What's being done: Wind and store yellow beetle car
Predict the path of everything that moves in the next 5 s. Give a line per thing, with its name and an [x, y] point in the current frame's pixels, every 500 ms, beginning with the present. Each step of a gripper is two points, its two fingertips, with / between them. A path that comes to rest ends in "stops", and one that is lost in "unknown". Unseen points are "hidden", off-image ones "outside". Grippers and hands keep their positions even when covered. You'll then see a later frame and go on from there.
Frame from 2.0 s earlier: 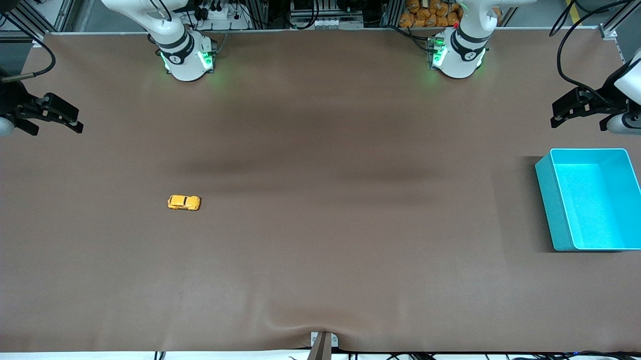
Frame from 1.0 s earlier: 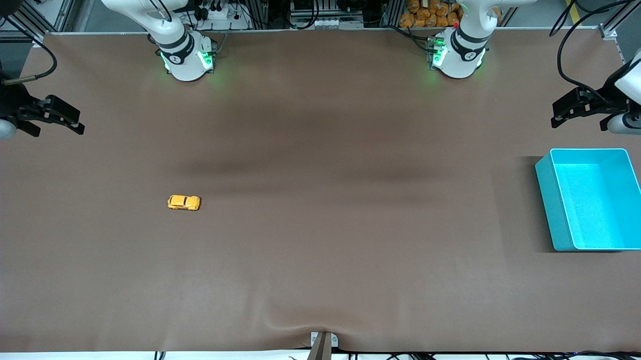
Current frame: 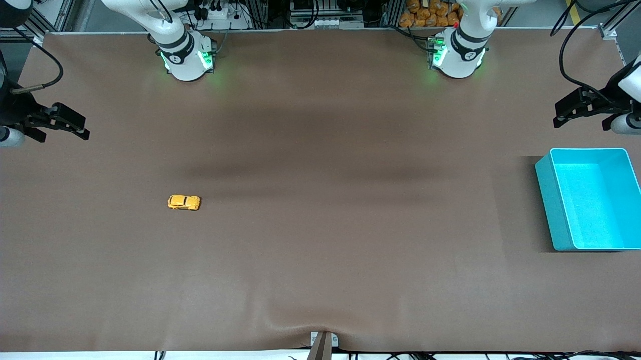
robot's right gripper: [46, 139]/[86, 136] [50, 146]/[90, 143] [57, 150]/[96, 147] [86, 171]/[121, 161] [120, 187]/[144, 164] [139, 199]/[153, 172] [157, 201]/[164, 174] [168, 202]/[174, 178] [176, 205]/[181, 183] [178, 207]/[183, 188] [180, 207]/[183, 193]

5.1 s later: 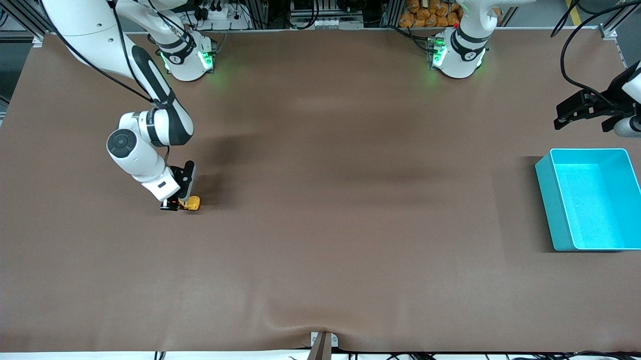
yellow beetle toy car: [184, 203] [181, 203] [173, 203] [165, 203] [153, 203] [142, 202] [138, 202] [146, 202] [247, 209] [353, 209] [457, 207]
robot's right gripper: [180, 208]/[183, 195] [178, 208]/[181, 197] [171, 208]/[174, 197] [161, 207]/[164, 197] [148, 207]/[151, 196] [137, 206]/[141, 195] [131, 206]/[135, 195] [125, 211]/[131, 193] [115, 214]/[122, 188] stops

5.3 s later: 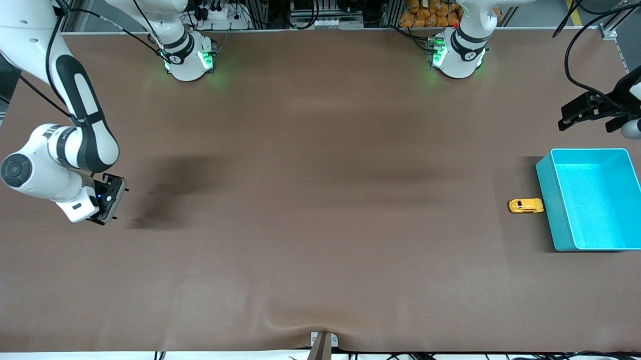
robot's left gripper: [562, 127]/[605, 128] [559, 135]/[601, 136] [574, 149]/[615, 148] [584, 164]/[626, 162] [574, 207]/[605, 194] [541, 205]/[564, 187] [530, 200]/[551, 180] [523, 204]/[537, 180] [519, 207]/[527, 181] [529, 213]/[528, 186] [526, 210]/[523, 185]
robot's right gripper: [113, 217]/[124, 191] [89, 218]/[106, 189] [72, 216]/[96, 189] [52, 205]/[85, 181] [25, 171]/[65, 154] outside/[36, 133] outside/[1, 124] outside/[4, 120] outside/[21, 110] [15, 119]/[58, 120] [23, 122]/[65, 123]

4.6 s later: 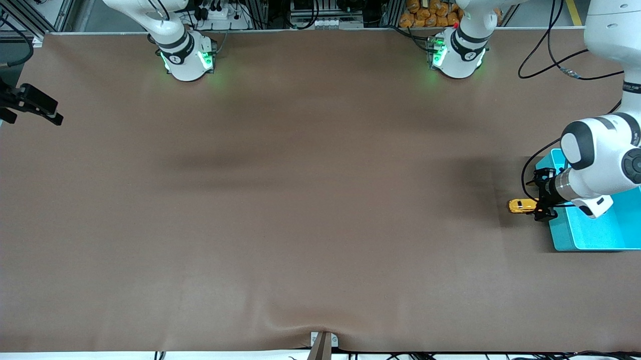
yellow beetle toy car: [526, 206] [526, 206] [526, 206] [526, 206] [527, 207] [531, 208] [541, 206] [556, 203] [593, 190] [608, 185] [602, 190]
robot's left gripper: [529, 213]/[528, 186] [528, 210]/[525, 185] [529, 212]/[525, 188] [526, 213]/[523, 194] [529, 215]/[526, 202] [526, 218]/[525, 205] [533, 211]/[536, 198] [551, 209]/[556, 197] [586, 193]/[595, 184] [598, 189]/[611, 182] [590, 197]/[604, 193]

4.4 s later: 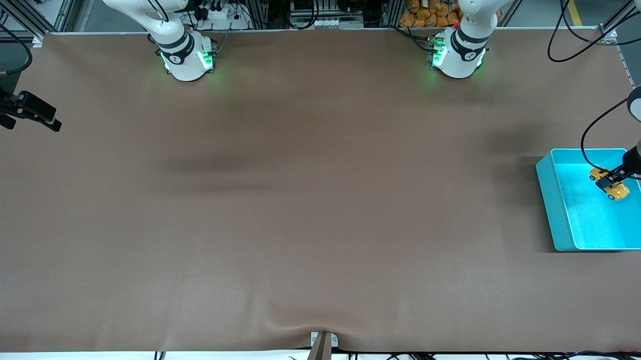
yellow beetle toy car: [609, 184] [603, 189] [597, 195] [591, 199] [586, 201] stops
robot's left gripper: [599, 187]/[612, 180] [591, 196]/[605, 192] [588, 199]/[602, 196] [582, 201]/[595, 199] [577, 201]/[590, 199] [586, 209]/[614, 205] [599, 196]/[633, 195] [566, 182]/[602, 180] [539, 162]/[577, 159] [543, 143]/[584, 140] [542, 133]/[584, 132]

